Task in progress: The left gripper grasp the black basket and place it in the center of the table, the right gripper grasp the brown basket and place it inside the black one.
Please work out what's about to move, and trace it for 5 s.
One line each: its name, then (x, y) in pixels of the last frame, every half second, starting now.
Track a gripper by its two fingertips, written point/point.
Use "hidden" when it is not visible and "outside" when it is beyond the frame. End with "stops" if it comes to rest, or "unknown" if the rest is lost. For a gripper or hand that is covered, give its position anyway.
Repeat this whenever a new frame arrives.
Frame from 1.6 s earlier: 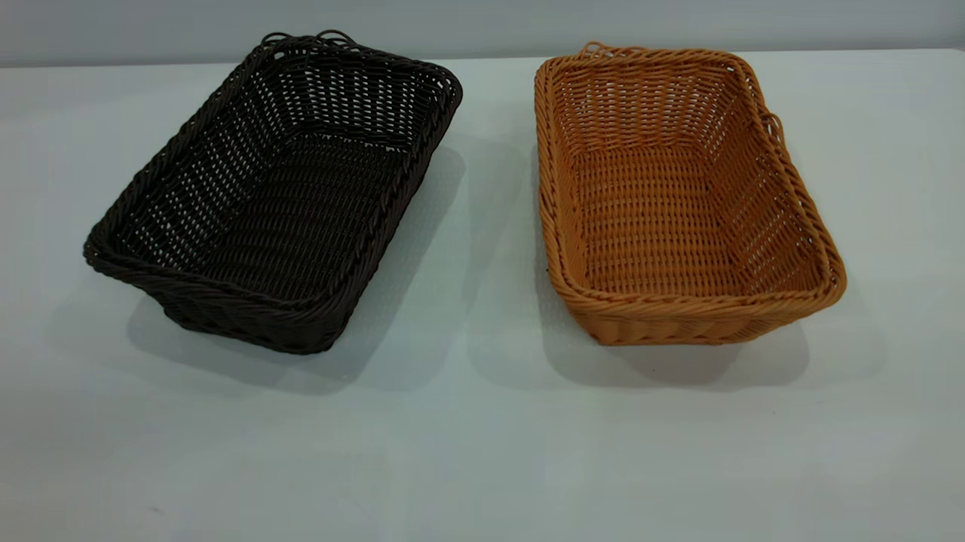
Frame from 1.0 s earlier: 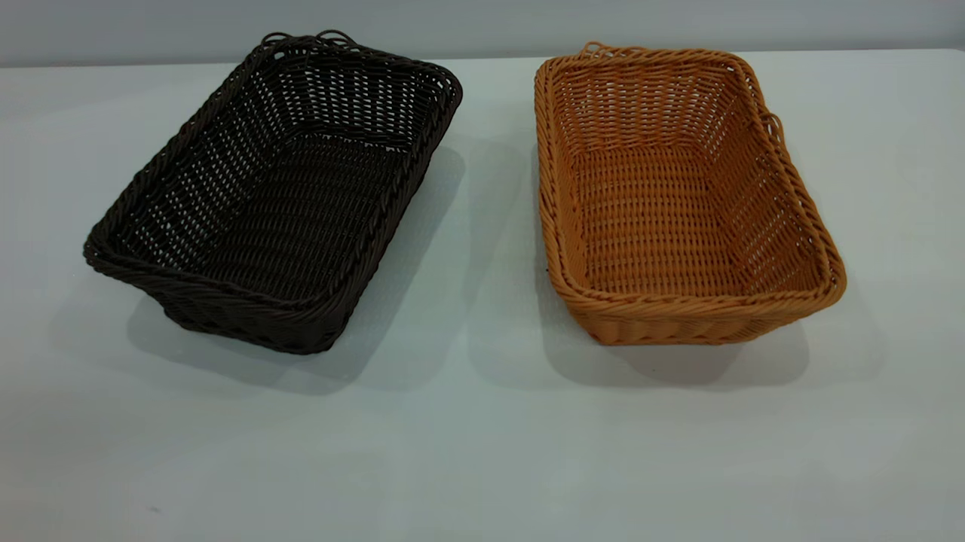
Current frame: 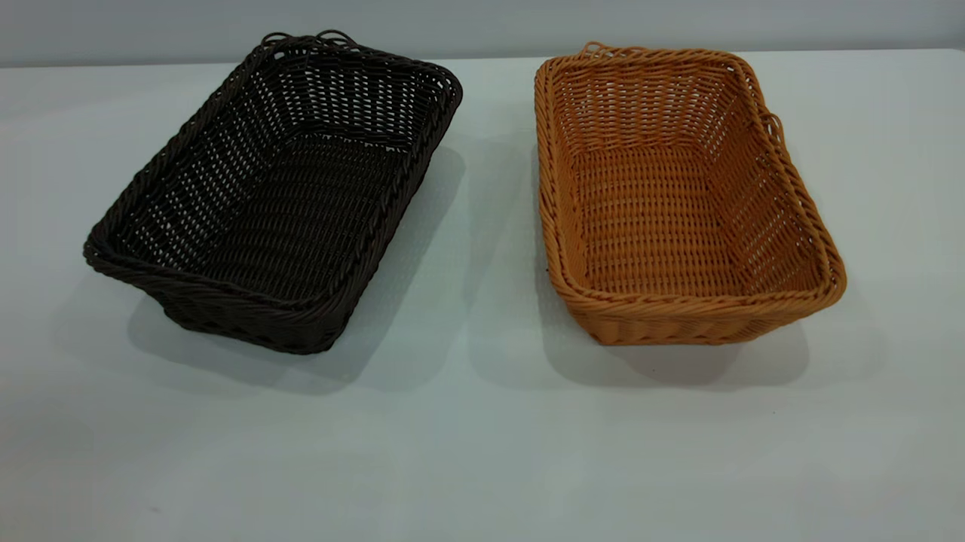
robot's left gripper: outside outside outside outside outside outside (54, 204)/(109, 214) (179, 215)/(205, 251) (186, 257)/(198, 298) (195, 284)/(205, 324) (197, 285)/(205, 321)
robot's right gripper: outside outside (823, 126)/(891, 183) (610, 296)/(663, 376) (606, 259)/(643, 330) (654, 286)/(686, 352) (654, 296)/(686, 362) stops

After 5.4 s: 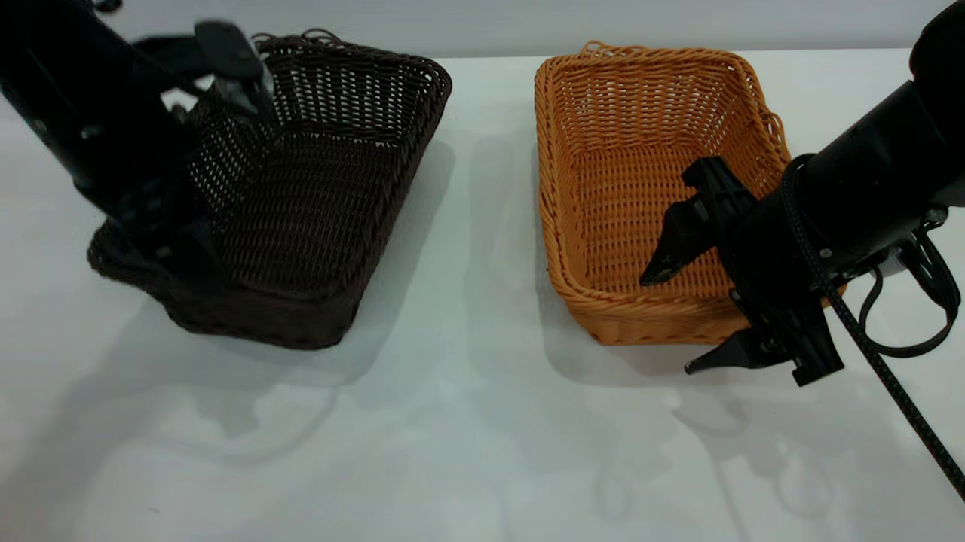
black wicker basket: (277, 193) (277, 193) (277, 193) (276, 192) (273, 192) (274, 188) (309, 195) (365, 212) (441, 244) (517, 276) (525, 277)
brown wicker basket: (675, 199) (675, 199) (675, 199) (675, 200) (674, 202) (638, 206) (652, 110) (682, 11) (682, 6) (682, 1) (704, 0)
robot's left gripper: (203, 243)/(213, 278) (196, 153)/(213, 190) (88, 132)/(131, 147) (121, 181)/(162, 193) (145, 224)/(170, 231) (156, 223)/(165, 225) (166, 214)/(173, 218) (302, 180)/(305, 187) (421, 221)/(421, 229) (432, 208)/(431, 218) (428, 141)/(431, 186)
robot's right gripper: (650, 296)/(684, 362) (648, 296)/(683, 361) (647, 296)/(683, 361) (646, 296)/(682, 361) (672, 330)/(700, 377) (680, 343)/(684, 351) (740, 199)/(743, 207) (787, 57)/(792, 64) outside stops

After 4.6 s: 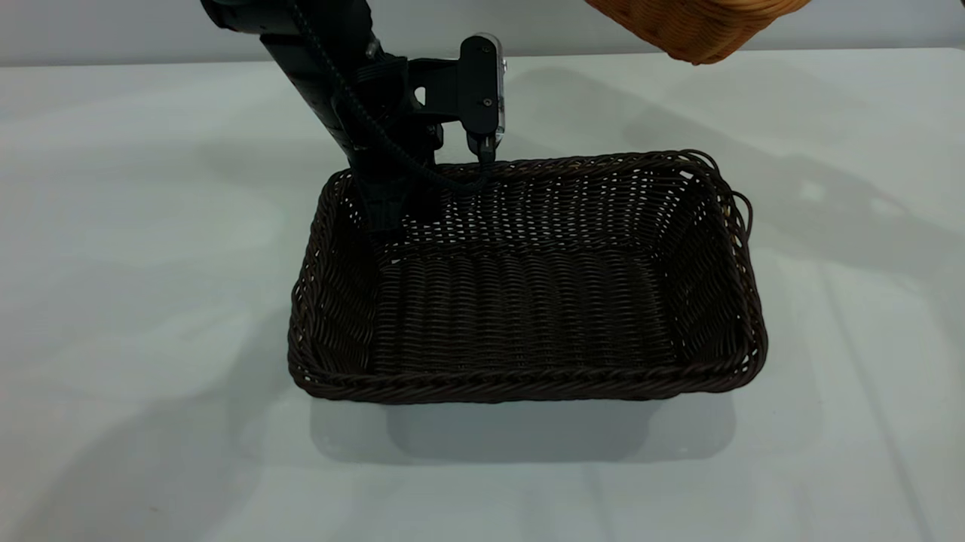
brown wicker basket: (682, 0) (707, 0) (733, 0) (667, 77) (573, 177) (531, 229) stops
robot's left gripper: (432, 205)/(432, 218) (424, 129)/(427, 175) (193, 2)/(212, 41) outside outside outside outside outside outside outside outside
robot's right gripper: outside outside outside (731, 82)/(739, 86) (700, 209)/(709, 211) (684, 220)/(718, 229) (707, 166)/(782, 183) outside outside outside outside

